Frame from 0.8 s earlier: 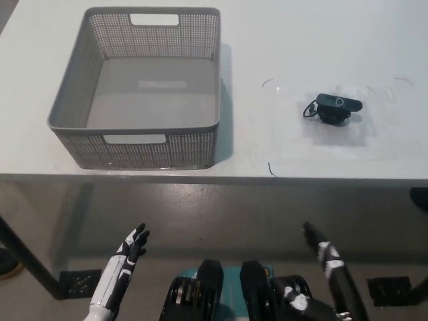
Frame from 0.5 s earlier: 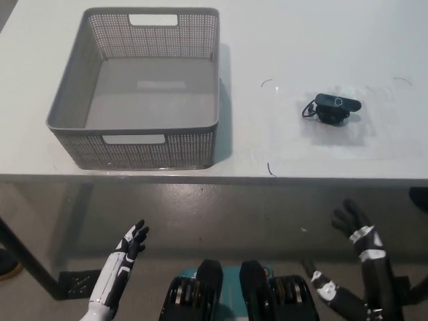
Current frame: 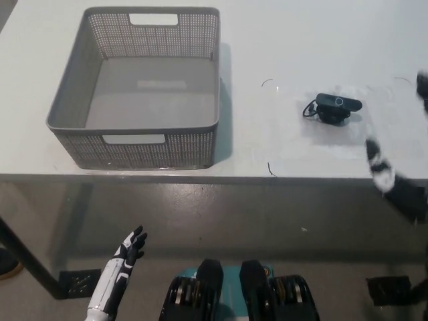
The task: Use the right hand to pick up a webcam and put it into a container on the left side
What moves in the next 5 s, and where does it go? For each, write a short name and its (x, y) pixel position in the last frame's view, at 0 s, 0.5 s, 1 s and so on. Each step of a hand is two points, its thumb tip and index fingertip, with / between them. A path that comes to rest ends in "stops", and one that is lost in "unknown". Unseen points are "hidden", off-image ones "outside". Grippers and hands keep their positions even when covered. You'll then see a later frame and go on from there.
black webcam with cable: (336, 109) (336, 109) (336, 109) (336, 109) (336, 109) (336, 109) (338, 105) (343, 87) (343, 13) hidden hidden
left robot hand: (135, 249)/(141, 227) (136, 255)/(142, 233) (137, 263)/(142, 241) (137, 263)/(142, 241) (136, 261)/(142, 238) (135, 258)/(141, 235) (134, 255)/(140, 232) (134, 253)/(140, 230) (134, 254)/(140, 231) (138, 257)/(144, 233) (146, 259)/(151, 234)
right robot hand: (370, 140)/(421, 73) (346, 29)/(392, 12) (314, 29)/(342, 0) (299, 67)/(318, 29) (304, 99)/(321, 62) (312, 124)/(328, 90) (321, 121)/(332, 93) (331, 99)/(336, 74) (330, 27)/(334, 0) outside (107, 0)/(112, 0)

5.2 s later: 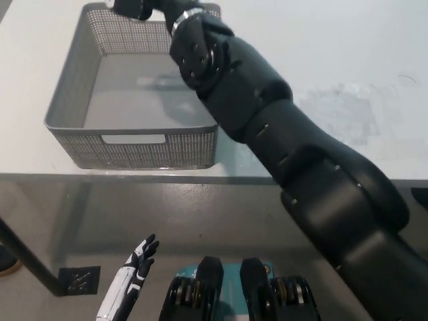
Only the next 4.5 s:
black webcam with cable: hidden (134, 31) (154, 66) (159, 123) (171, 124) stops
left robot hand: (150, 259)/(154, 235) (151, 257)/(154, 233) (158, 259)/(158, 232) (162, 257)/(160, 230) (158, 255)/(161, 230) (158, 257)/(160, 231) (154, 259)/(158, 235) (143, 255)/(147, 232) (136, 248)/(139, 224) (135, 241)/(139, 218)
right robot hand: (107, 0)/(112, 0) (128, 46)/(124, 10) (146, 81)/(142, 45) (133, 94)/(144, 43) (144, 50)/(161, 4) (191, 13)/(219, 0) (252, 76)/(293, 1) (297, 203)/(342, 139) (291, 257)/(330, 209) (288, 260)/(327, 214)

